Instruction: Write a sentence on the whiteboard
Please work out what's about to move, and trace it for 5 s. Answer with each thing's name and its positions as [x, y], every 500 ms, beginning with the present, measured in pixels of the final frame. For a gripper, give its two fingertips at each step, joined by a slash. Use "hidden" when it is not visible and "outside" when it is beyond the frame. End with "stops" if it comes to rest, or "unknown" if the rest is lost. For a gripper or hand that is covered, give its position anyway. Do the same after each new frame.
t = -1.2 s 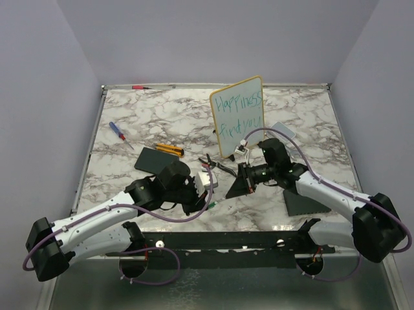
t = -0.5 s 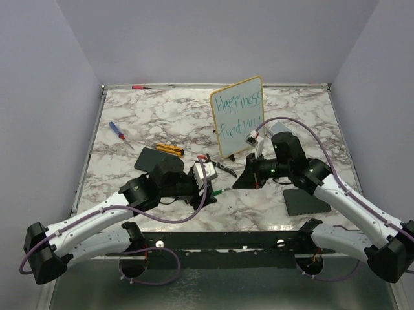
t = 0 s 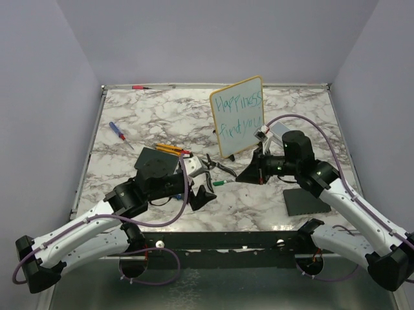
green-capped white marker: [232, 181] [230, 178] [228, 178] [228, 179] [228, 180] [229, 180] [229, 180] [236, 180] [252, 177] [260, 177] [258, 180]
robot's left gripper: [205, 173]/[216, 196] [205, 167]/[217, 187] [214, 171]/[218, 183] [217, 175]/[219, 182] [218, 180]/[218, 181] [219, 181]/[220, 182] [221, 181]/[221, 182] [217, 171]/[224, 186] [194, 147]/[215, 158] [174, 146]/[196, 150] [165, 150]/[188, 151]
robot's right gripper: [237, 179]/[237, 178] [238, 176]/[238, 175] [237, 177]/[236, 176] [237, 177]/[237, 176] [237, 177]/[237, 176] [237, 177]/[236, 177] [237, 178]/[237, 178] [232, 172]/[233, 171] [252, 165]/[253, 165] [259, 175]/[261, 176] [261, 163]/[280, 170]

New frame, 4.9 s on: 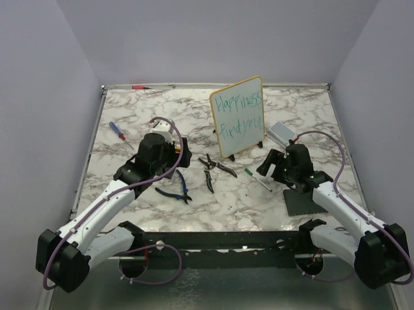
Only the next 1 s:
robot's left gripper: [168, 150]/[190, 153] [139, 141]/[161, 136] [108, 133]/[134, 123]
robot's right gripper: [259, 169]/[277, 176] [280, 142]/[300, 150] [295, 128]/[318, 132]

